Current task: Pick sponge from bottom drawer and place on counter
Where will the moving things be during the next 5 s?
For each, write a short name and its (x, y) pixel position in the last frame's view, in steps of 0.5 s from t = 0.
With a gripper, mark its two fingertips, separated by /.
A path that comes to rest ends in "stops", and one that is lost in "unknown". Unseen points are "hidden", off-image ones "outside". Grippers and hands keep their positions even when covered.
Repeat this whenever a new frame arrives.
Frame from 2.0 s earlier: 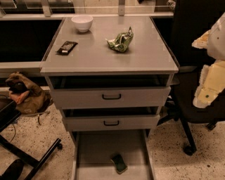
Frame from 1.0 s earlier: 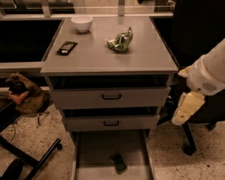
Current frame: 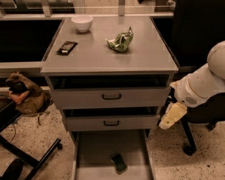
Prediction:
robot gripper: (161, 127)/(171, 85) (156, 132)/(167, 94) (147, 143)/(161, 111) (143, 146)/(157, 115) (132, 155)/(145, 126) (127, 158)/(140, 130) (121, 161)/(135, 135) (112, 165)/(128, 142) (109, 167)/(124, 146) (112, 168)/(128, 149) (112, 170)/(128, 152)

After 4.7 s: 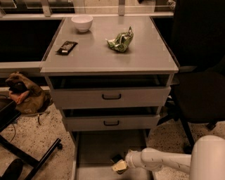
green and yellow sponge: (119, 164) (119, 164) (119, 164) (118, 165) (116, 167) (113, 169) (110, 172) (109, 174) (109, 174) (108, 174) (107, 176)
robot gripper: (113, 169)/(129, 150) (112, 171)/(127, 153) (110, 173)/(126, 156) (109, 174)/(123, 158) (107, 172)/(119, 160) (106, 171)/(115, 161) (107, 169)/(112, 163) (109, 168)/(109, 165) (109, 168)/(109, 165) (108, 170)/(111, 164) (102, 176)/(114, 162)

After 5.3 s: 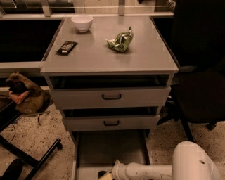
green and yellow sponge: (106, 177) (106, 177) (106, 177) (106, 177) (106, 177) (106, 177) (106, 177) (107, 176) (108, 174) (109, 170) (109, 166)
robot gripper: (99, 179)/(117, 161) (99, 179)/(116, 161) (99, 179)/(116, 162) (99, 179)/(115, 162) (99, 179)/(115, 163) (100, 179)/(114, 164) (99, 179)/(113, 166) (100, 179)/(112, 166) (100, 178)/(111, 166) (101, 173)/(111, 162) (102, 169)/(110, 158)

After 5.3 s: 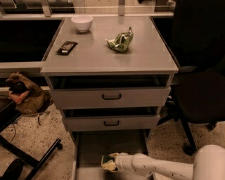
green and yellow sponge: (110, 163) (111, 159) (114, 148) (115, 142) (118, 133) (121, 120) (123, 110) (126, 106) (131, 95) (134, 80) (133, 73)
robot gripper: (102, 166)/(110, 155) (103, 161)/(111, 150) (106, 152)/(114, 140) (107, 145)/(115, 134) (110, 135)/(117, 124) (113, 123)/(121, 111) (114, 113)/(122, 100) (117, 109)/(125, 96) (122, 98)/(131, 83) (125, 85)/(134, 68) (123, 79)/(133, 62)

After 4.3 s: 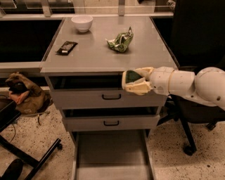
green and yellow sponge: (134, 82) (134, 76) (132, 64) (129, 50) (130, 45) (131, 46) (132, 47) (132, 50) (132, 55) (132, 60) (132, 60)
robot gripper: (125, 87)/(135, 70) (124, 81)/(133, 64) (122, 70)/(131, 52) (119, 56)/(129, 38) (120, 52)/(129, 34) (121, 52)/(131, 35) (123, 52)/(132, 36) (122, 54)/(132, 39) (122, 59)/(131, 45) (121, 63)/(130, 50) (121, 64)/(130, 51)

